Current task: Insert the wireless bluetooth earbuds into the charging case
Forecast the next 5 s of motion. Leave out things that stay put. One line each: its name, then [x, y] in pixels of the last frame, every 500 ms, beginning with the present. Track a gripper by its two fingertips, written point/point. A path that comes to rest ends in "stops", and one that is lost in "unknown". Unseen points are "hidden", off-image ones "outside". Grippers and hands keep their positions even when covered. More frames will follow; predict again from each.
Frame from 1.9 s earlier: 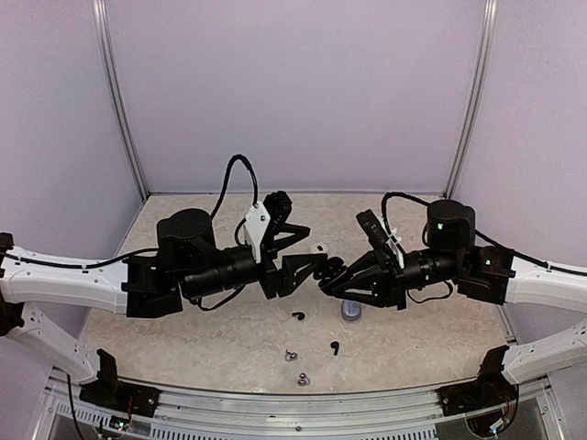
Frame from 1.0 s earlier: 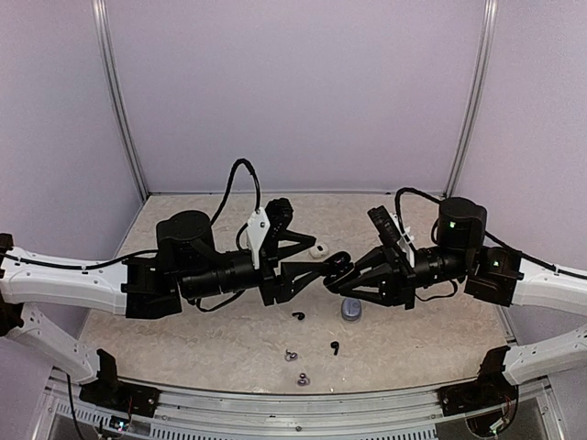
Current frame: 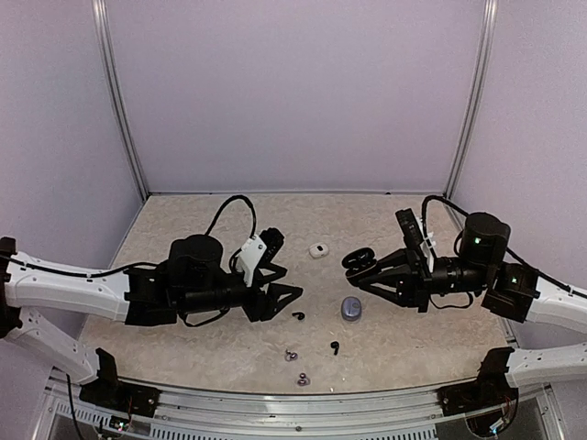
black charging case: [360, 264] [372, 256] [384, 249] [390, 247] [389, 247] [389, 248] [388, 249] [387, 250] [382, 251] stops
black earbud: [335, 347] [335, 347] [335, 347] hidden hidden [305, 330] hidden hidden [293, 324] [293, 324] hidden
robot's left gripper: [285, 273]/[301, 292] [332, 321]/[352, 340] [327, 344]/[356, 367] [313, 332]/[346, 354] [308, 326]/[331, 341] [297, 316]/[312, 332] [309, 308]/[322, 321] [299, 321]/[306, 329] [268, 334]/[273, 338] [279, 314]/[290, 327] [295, 315]/[302, 327]
robot's right gripper: [361, 282]/[361, 274] [383, 259]/[384, 253] [386, 260]/[388, 254] [388, 263]/[390, 257] [387, 264]/[389, 258] [387, 264]/[389, 258] [386, 265]/[387, 259] [385, 266]/[387, 260] [381, 267]/[383, 261] stops

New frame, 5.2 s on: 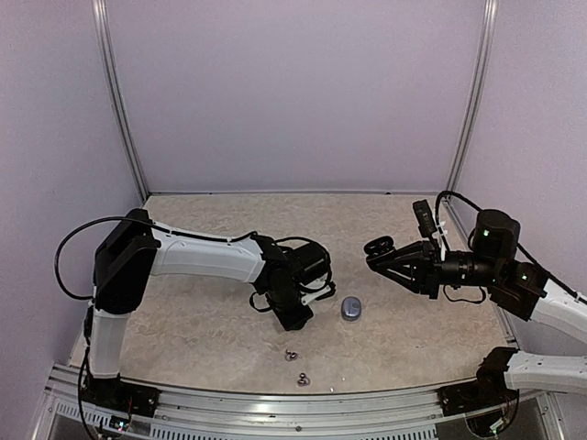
black earbud: hidden hidden hidden [236, 349] [237, 348] [237, 348] [235, 346] [234, 346] [233, 346] [246, 319] [271, 268]
robot's left gripper: [294, 319]/[300, 328] [282, 323]/[286, 328] [241, 343]/[246, 347] [239, 343]/[249, 353] [239, 343]/[247, 353] [238, 342]/[246, 353] [238, 340]/[244, 349] [236, 337]/[243, 347] [236, 340]/[243, 349] [234, 340]/[239, 346] [268, 280]/[274, 285]

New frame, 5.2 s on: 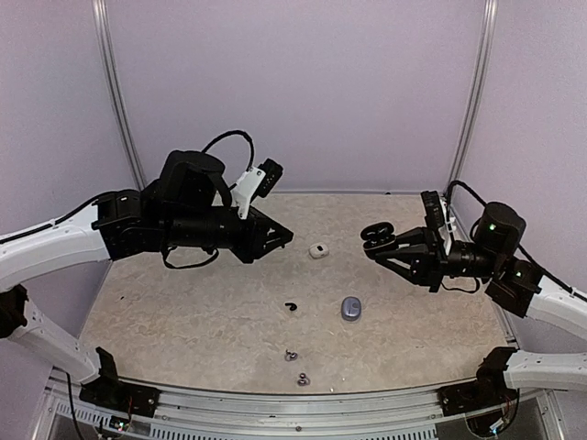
black charging case: [379, 238] [375, 235] [369, 238] [368, 240] [367, 242] [366, 243] [366, 241] [368, 234] [368, 233] [370, 238] [370, 241]
black earbud: [283, 244] [316, 224] [346, 231] [355, 234] [356, 238] [356, 239] [355, 237] [353, 234] [358, 236] [365, 237] [367, 241]
robot's left gripper: [285, 234]/[291, 238] [318, 207]/[322, 212] [350, 223]/[353, 229] [353, 225]/[356, 230] [353, 230]/[356, 236] [355, 233]/[358, 239] [351, 225]/[355, 231] [348, 222]/[352, 229] [352, 229]/[356, 236] [359, 227]/[363, 233] [360, 229]/[363, 235]
robot's right gripper: [378, 256]/[377, 247] [373, 250]/[371, 238] [366, 259]/[363, 246] [365, 260]/[363, 247] [365, 263]/[362, 250] [365, 263]/[362, 250] [364, 262]/[362, 250] [366, 253]/[364, 241] [366, 252]/[364, 240] [366, 259]/[364, 246] [367, 262]/[365, 249]

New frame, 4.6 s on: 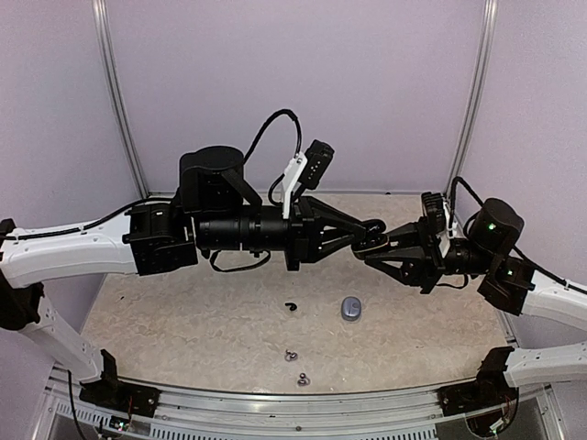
black charging case: [370, 238] [370, 242] [370, 242] [371, 242] [374, 241] [375, 239] [381, 238] [387, 241] stops
black earbud: [365, 237] [368, 241] [368, 243] [367, 245] [364, 292] [324, 410] stops
robot's left gripper: [358, 226]/[362, 232] [360, 230]/[364, 236] [361, 233]/[365, 239] [357, 234]/[365, 244] [347, 227]/[359, 247] [318, 227]/[332, 248] [301, 345]/[306, 375] [318, 394]/[313, 420] [324, 398]/[318, 421] [328, 399]/[323, 421] [329, 403]/[325, 420]
robot's right gripper: [367, 259]/[365, 247] [367, 262]/[365, 250] [368, 265]/[366, 253] [368, 263]/[366, 251] [368, 263]/[367, 251] [373, 258]/[371, 246] [378, 253]/[380, 245] [385, 255]/[386, 247] [385, 260]/[386, 252] stops

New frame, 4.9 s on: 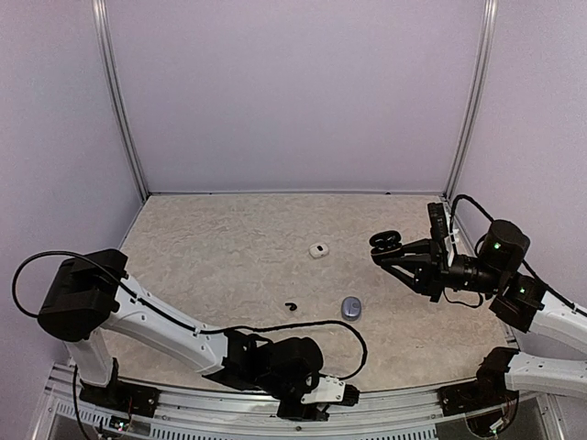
black earbud: [324, 413] [332, 413] [335, 412] [335, 412] [337, 412] [340, 410] stops
robot's left gripper: [328, 402]/[324, 420] [325, 401]/[323, 414] [324, 389]/[322, 408] [329, 400]/[326, 420] [334, 403]/[331, 420] [334, 404]/[332, 414] [337, 400]/[333, 420] [346, 400]/[342, 418] [345, 403]/[342, 415] [344, 389]/[343, 397] [353, 393]/[347, 411]

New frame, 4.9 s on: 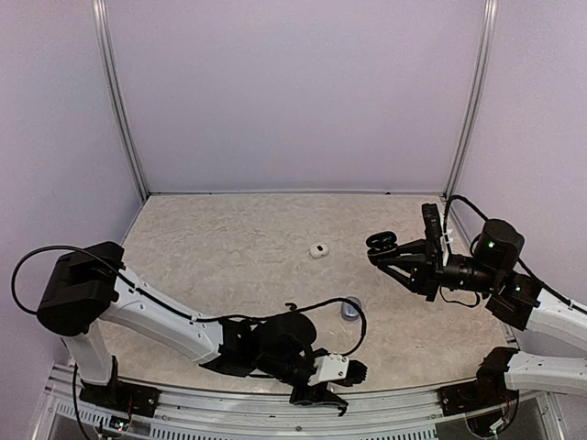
black earbud: [342, 410] [345, 410] [347, 410] [349, 410] [351, 411] [353, 411] [351, 410] [350, 360] hidden hidden hidden
robot's left gripper: [350, 387]/[345, 405] [347, 398]/[342, 414] [347, 403]/[343, 414] [349, 398]/[343, 414] [360, 399]/[354, 415] [361, 406]/[357, 416] [357, 404]/[355, 411] [355, 354]/[354, 360] [285, 303]/[289, 306] [249, 317]/[254, 318] [231, 316]/[262, 322]

